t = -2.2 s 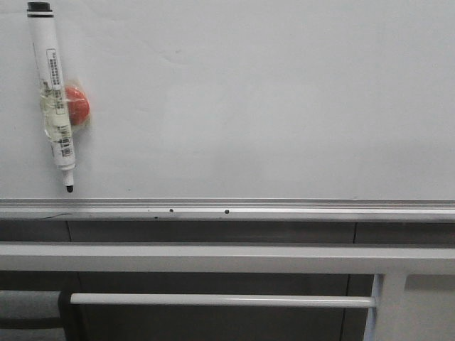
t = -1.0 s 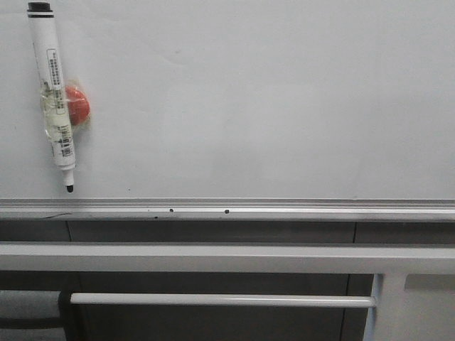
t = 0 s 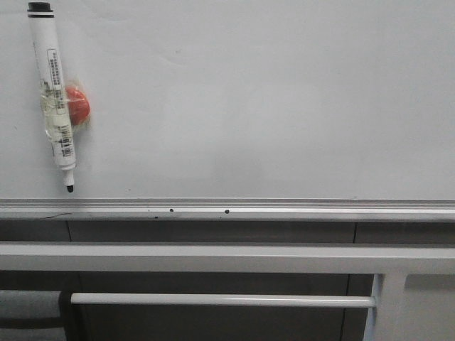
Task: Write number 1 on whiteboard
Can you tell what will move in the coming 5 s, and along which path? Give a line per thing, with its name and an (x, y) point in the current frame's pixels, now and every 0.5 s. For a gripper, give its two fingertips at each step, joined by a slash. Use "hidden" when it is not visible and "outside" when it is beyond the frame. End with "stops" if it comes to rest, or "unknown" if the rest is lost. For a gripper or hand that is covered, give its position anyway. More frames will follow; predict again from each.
white marker with taped red magnet: (56, 97) (56, 97) (56, 97) (56, 97) (56, 97) (56, 97) (57, 97) (60, 97) (52, 117) (117, 157) (166, 142)
left gripper: outside outside outside outside outside (78, 163)/(57, 158) (98, 158)/(73, 154) (101, 152)/(76, 148) (89, 169)/(67, 166) (146, 219)/(123, 205) (167, 209)/(148, 183)

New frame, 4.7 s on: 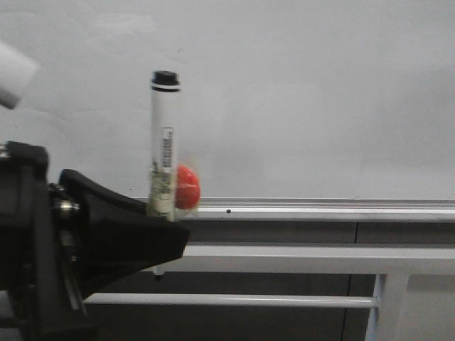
white marker with taped red magnet: (164, 174) (168, 121) (177, 122) (187, 124) (195, 123) (202, 107) (253, 62) (370, 26) (430, 80) (424, 36) (415, 2)
left gripper: (185, 242)/(162, 222) (155, 188)/(138, 158) (164, 188)/(146, 154) (174, 189)/(154, 151) (183, 185)/(163, 143) (176, 157)/(157, 109) (112, 102)/(94, 50) outside outside outside outside
right gripper: outside (391, 92)/(419, 96) (318, 91)/(359, 86) (245, 89)/(299, 76) (191, 87)/(250, 69) (217, 71)/(254, 63) (247, 31)/(274, 30) outside outside outside outside

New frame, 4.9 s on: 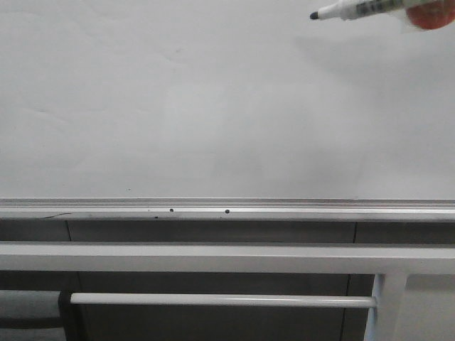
white marker with taped red magnet: (419, 1) (397, 10) (391, 46) (389, 89) (378, 148) (343, 164) (286, 126) (269, 126) (237, 106) (206, 105) (200, 104)
left gripper: outside outside outside outside outside outside (90, 222)/(75, 141) (141, 217)/(123, 140) (180, 209)/(156, 136) (185, 205)/(155, 129) (187, 203)/(158, 129)
right gripper: outside outside outside outside (421, 135)/(438, 120) (388, 138)/(407, 124) (319, 80)/(345, 75) (298, 74)/(325, 72) (268, 45)/(299, 50) (236, 41)/(271, 50) (230, 41)/(265, 48)

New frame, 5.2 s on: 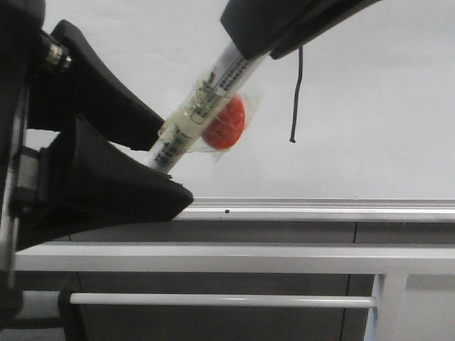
white marker with taped red magnet: (204, 104) (207, 105) (198, 97) (170, 120) (120, 120) (66, 66) (41, 63) (86, 86) (102, 94) (115, 98) (129, 101)
left gripper: (187, 203)/(161, 131) (181, 180)/(160, 139) (169, 183)/(146, 146) (149, 208)/(125, 177) (117, 207)/(90, 182) (90, 155)/(63, 140) (78, 153)/(48, 139) (143, 190)/(105, 165) (174, 190)/(131, 176) (188, 184)/(136, 167) (201, 177)/(141, 158)

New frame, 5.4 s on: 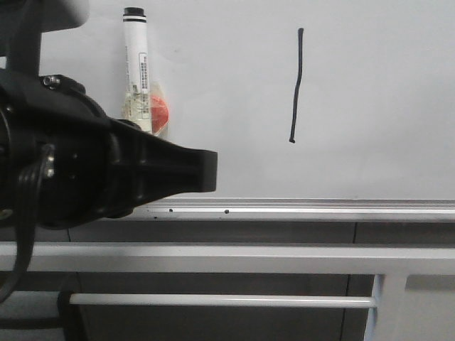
white marker with taped red magnet: (140, 103) (134, 108) stops
left gripper: (212, 171)/(146, 151) (208, 171)/(143, 152) (204, 170)/(141, 151) (202, 163)/(143, 147) (200, 154)/(146, 140) (189, 144)/(140, 133) (142, 131)/(100, 121) (50, 94)/(7, 89) outside outside outside

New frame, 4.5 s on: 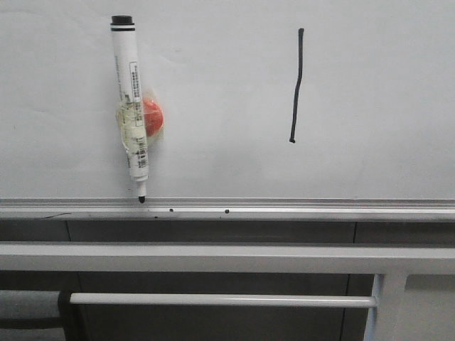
white marker with taped red magnet: (132, 109) (132, 109) (132, 109) (132, 109) (132, 109) (127, 109) (119, 109) stops

